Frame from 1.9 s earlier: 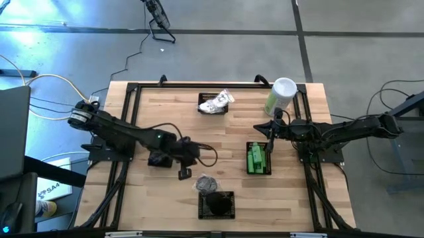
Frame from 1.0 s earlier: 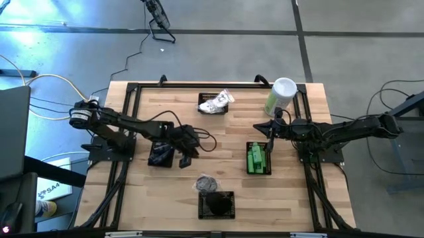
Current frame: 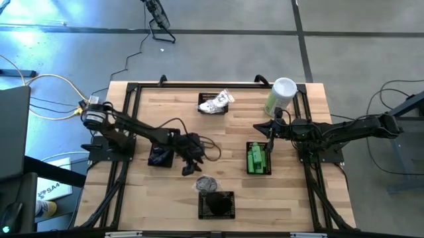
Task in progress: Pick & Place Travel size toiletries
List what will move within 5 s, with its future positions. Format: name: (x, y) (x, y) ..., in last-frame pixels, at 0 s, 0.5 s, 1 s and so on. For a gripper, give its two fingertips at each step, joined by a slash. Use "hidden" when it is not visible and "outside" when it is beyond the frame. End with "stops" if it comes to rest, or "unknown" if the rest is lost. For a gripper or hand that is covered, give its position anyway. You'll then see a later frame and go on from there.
grey round item in clear plastic wrap: (207, 184) (207, 184) (207, 184) (207, 184) (207, 184) (207, 184) (207, 184) (208, 178) (210, 161) (212, 145) (214, 145)
robot's left gripper: (202, 164)/(201, 171) (203, 168)/(201, 175) (204, 171)/(202, 178) (204, 172)/(203, 177) (204, 171)/(204, 176) (206, 173)/(204, 179) (204, 176)/(204, 177) (206, 175)/(206, 175) (205, 158)/(205, 158) (211, 130)/(211, 130) (210, 138)/(210, 138)

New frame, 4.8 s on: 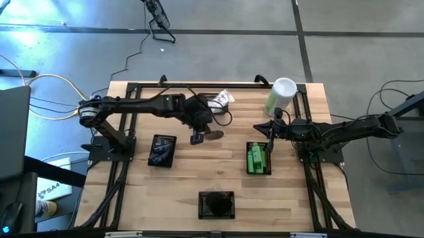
grey round item in clear plastic wrap: (213, 135) (215, 161) (216, 187) (219, 207) (218, 206) stops
robot's left gripper: (209, 131)/(209, 131) (210, 152)/(210, 152) (210, 180)/(210, 180) (213, 204)/(213, 204) (214, 203)/(214, 204) (214, 192)/(213, 197) (223, 164)/(223, 169) (227, 161)/(227, 162) (229, 162)/(229, 163) (224, 162)/(224, 163) (223, 167)/(222, 169)

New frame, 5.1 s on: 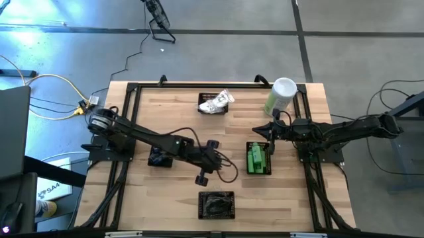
robot's left gripper: (222, 167)/(221, 168) (207, 163)/(206, 164) (188, 157)/(188, 158) (170, 155)/(170, 156) (160, 152)/(160, 153) (156, 151)/(155, 152) (162, 158)/(162, 159) stops
robot's right gripper: (252, 129)/(252, 129) (252, 129)/(252, 129) (252, 129)/(252, 129) (252, 129)/(252, 129) (252, 129)/(252, 129) (252, 129)/(252, 129) (252, 129)/(252, 129) (252, 130)/(252, 130) (258, 120)/(258, 120) (268, 127)/(268, 127) (273, 127)/(273, 127)

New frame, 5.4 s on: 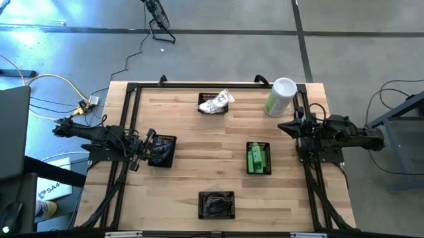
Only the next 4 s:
robot's right gripper: (277, 126)/(277, 125) (275, 132)/(275, 132) (268, 142)/(268, 142) stops

